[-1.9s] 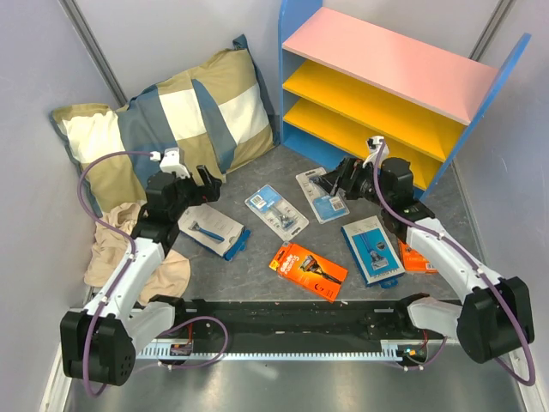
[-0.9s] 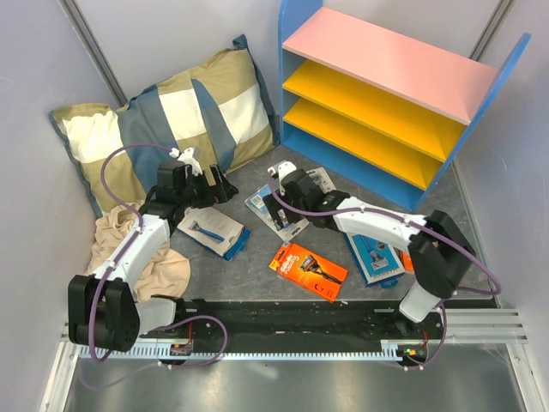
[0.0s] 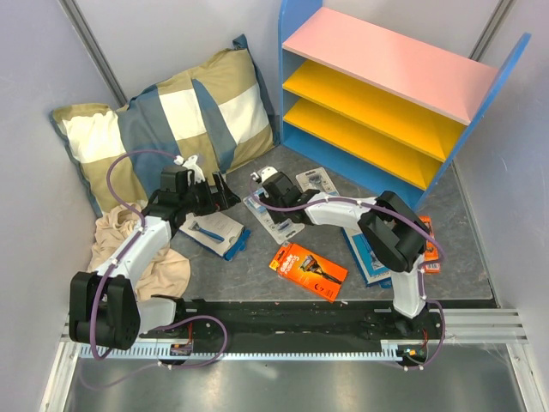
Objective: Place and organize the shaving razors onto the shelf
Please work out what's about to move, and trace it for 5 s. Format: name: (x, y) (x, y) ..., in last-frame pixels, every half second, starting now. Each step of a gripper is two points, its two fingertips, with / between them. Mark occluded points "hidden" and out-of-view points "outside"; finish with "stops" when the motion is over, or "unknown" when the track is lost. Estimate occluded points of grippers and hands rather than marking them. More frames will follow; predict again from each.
blue and white razor blister pack: (274, 214) (272, 214) (270, 208) (268, 207) (265, 212) (264, 214) (267, 187) (273, 158) (281, 154) (288, 166) (285, 172)
robot's left gripper: (218, 205)/(238, 199) (218, 206)/(238, 200) (217, 194)/(238, 188) (228, 188)/(247, 181) (242, 202)/(252, 197) (250, 200)/(252, 198) (251, 177)/(253, 176) (254, 153)/(255, 151) (256, 148)/(257, 146) (263, 165)/(264, 164) (265, 185)/(266, 184)
robot's right gripper: (273, 214)/(279, 211) (273, 212)/(276, 210) (274, 207)/(277, 204) (270, 208)/(272, 206) (268, 213)/(270, 210) (268, 212)/(284, 197) (283, 184)/(307, 184) (283, 184)/(286, 194) (277, 182)/(277, 192) (280, 175)/(280, 182) (285, 171)/(286, 176)

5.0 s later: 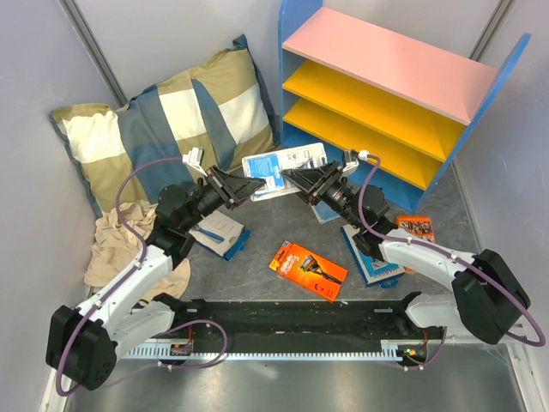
blue and white razor blister pack: (286, 172) (281, 175) (277, 178) (278, 177) (284, 168) (288, 146) (302, 95) (335, 46) (337, 34) (329, 35) (322, 36)
robot's left gripper: (264, 181)/(265, 180) (272, 207)/(274, 205) (263, 212)/(270, 211) (263, 207)/(267, 207) (269, 199)/(269, 199) (273, 181)/(273, 181) (282, 138)/(282, 138) (314, 77)/(314, 77) (329, 63)/(329, 63) (303, 51)/(303, 51) (304, 54)/(306, 41)
robot's right gripper: (284, 172)/(284, 177) (284, 168)/(285, 173) (274, 169)/(276, 173) (277, 169)/(279, 173) (281, 163)/(283, 167) (294, 162)/(300, 168) (311, 173)/(324, 174) (323, 187)/(341, 186) (331, 201)/(351, 200) (329, 208)/(350, 208) (329, 208)/(349, 209)

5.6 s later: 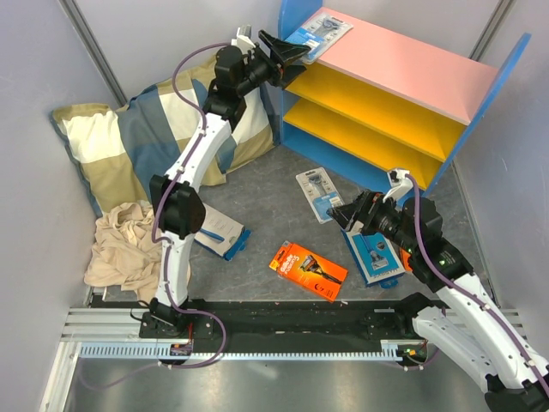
blue and white razor blister pack: (323, 195) (323, 195) (323, 195) (323, 195) (323, 195) (323, 195) (321, 195) (318, 194) (316, 190) (308, 191) (302, 203)
robot's left gripper: (305, 67)/(309, 49) (295, 88)/(301, 69) (274, 159)/(286, 146) (258, 218)/(273, 206) (254, 219)/(270, 209) (253, 222)/(269, 213) (251, 230)/(268, 221) (250, 233)/(267, 224) (250, 232)/(266, 223) (254, 218)/(271, 210) (268, 193)/(282, 186)
robot's right gripper: (329, 211)/(349, 211) (328, 212)/(348, 212) (325, 217)/(346, 217) (324, 213)/(349, 215) (321, 194)/(343, 194) (316, 189)/(329, 189) (318, 188)/(326, 187) (320, 190)/(323, 190) (318, 187)/(319, 186) (309, 173)/(310, 173) (301, 202)/(302, 201)

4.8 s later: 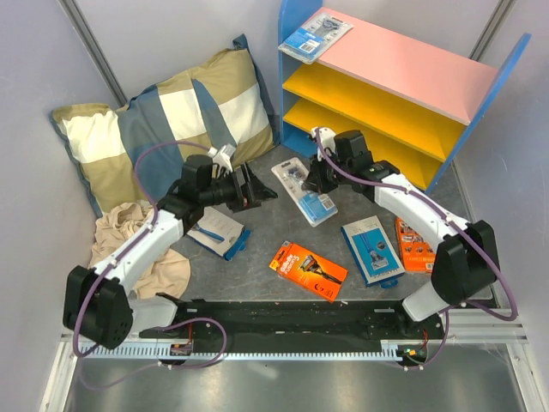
blue and white razor blister pack: (305, 191) (301, 209) (299, 217) (295, 221) (291, 207) (290, 186) (291, 180) (288, 185) (285, 189) stops
robot's left gripper: (261, 203)/(276, 195) (270, 199)/(283, 192) (277, 202)/(282, 198) (283, 198)/(283, 198) (276, 184)/(276, 184) (266, 158)/(266, 158) (266, 165)/(266, 165) (268, 175)/(268, 174) (265, 195)/(265, 195) (263, 200)/(263, 200) (263, 201)/(263, 202)
robot's right gripper: (305, 186)/(306, 186) (302, 204)/(303, 203) (296, 217)/(297, 216) (295, 213)/(306, 203) (314, 187)/(340, 183) (313, 197)/(328, 199) (308, 202)/(312, 201) (305, 202)/(307, 200) (306, 204)/(307, 202) (312, 205)/(313, 203) (313, 199)/(317, 194)

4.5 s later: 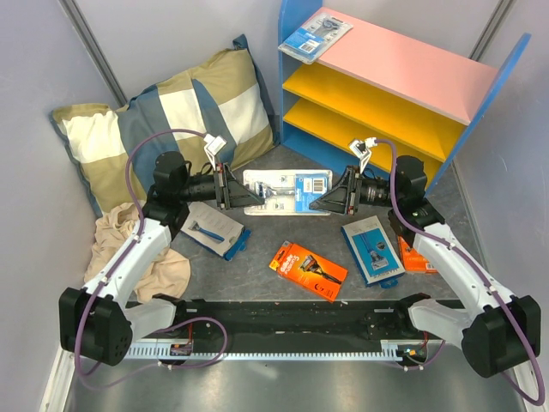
blue and white razor blister pack: (287, 192) (285, 189) (284, 180) (282, 144) (305, 91) (345, 51) (364, 36) (362, 36) (360, 42) (357, 48) (355, 52)
robot's left gripper: (263, 200)/(263, 201) (262, 201)/(263, 202) (262, 193)/(263, 193) (263, 158)/(264, 158) (286, 107)/(287, 106) (341, 65)/(342, 64) (352, 47)/(353, 45) (353, 51)/(354, 49) (354, 62)/(355, 59) (350, 65)/(351, 61) (346, 70)/(352, 55)
robot's right gripper: (312, 205)/(313, 203) (314, 198)/(318, 193) (321, 189)/(332, 183) (342, 174)/(364, 166) (355, 175)/(380, 169) (366, 178)/(393, 174) (372, 180)/(399, 177) (374, 182)/(403, 180) (377, 184)/(405, 182) stops

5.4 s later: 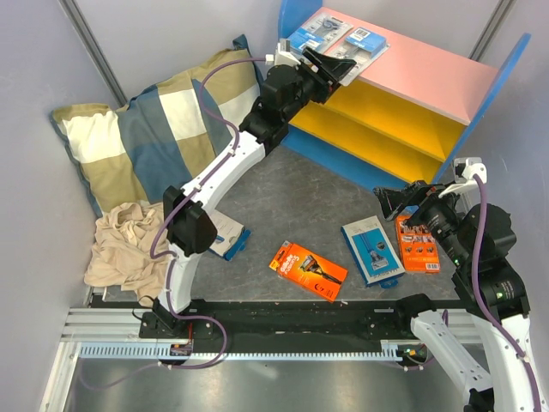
robot's left gripper: (344, 77)/(354, 62) (337, 82)/(346, 68) (335, 85)/(339, 79) (338, 75)/(338, 75) (352, 75)/(352, 75) (350, 70)/(350, 70) (350, 76)/(354, 61) (340, 102)/(349, 82) (287, 102)/(299, 89) (255, 132)/(276, 123) (262, 191)/(283, 185)
robot's right gripper: (376, 186)/(405, 185) (375, 188)/(403, 186) (373, 189)/(401, 187) (372, 190)/(399, 189) (372, 191)/(400, 190) (372, 193)/(400, 191) (372, 193)/(400, 191) (373, 193)/(401, 191) (370, 195)/(397, 193) (355, 207)/(381, 204) (347, 219)/(372, 217)

